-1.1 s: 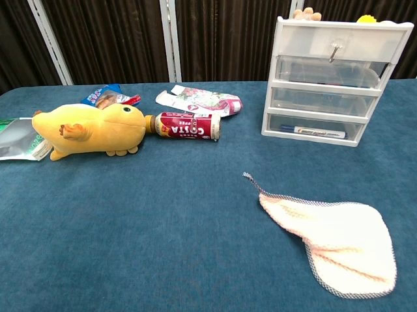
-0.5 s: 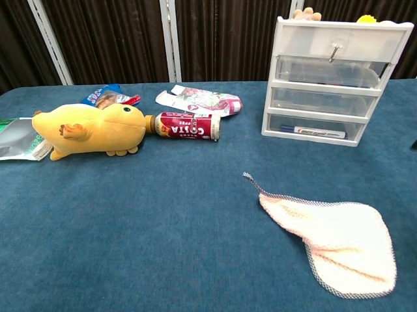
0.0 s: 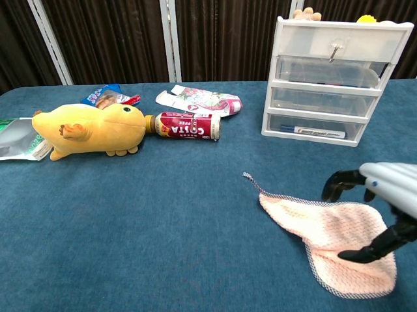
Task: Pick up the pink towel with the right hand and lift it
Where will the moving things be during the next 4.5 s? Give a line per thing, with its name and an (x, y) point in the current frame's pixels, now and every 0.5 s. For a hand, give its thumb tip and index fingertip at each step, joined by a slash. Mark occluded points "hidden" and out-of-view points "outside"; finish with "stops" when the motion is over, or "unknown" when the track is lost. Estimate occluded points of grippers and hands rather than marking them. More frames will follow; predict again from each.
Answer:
pink towel: (341, 242) (342, 245) (342, 225) (347, 156) (360, 98) (362, 90) (356, 88) (355, 101) (349, 120) (342, 131)
right robot hand: (338, 255)/(324, 200) (322, 252)/(315, 210) (316, 208)/(320, 186) (326, 127)/(335, 110) (347, 66)/(361, 56) (352, 59)/(369, 49) (345, 57)/(362, 47) (344, 70)/(359, 61) (337, 92)/(350, 81) (330, 106)/(341, 93)

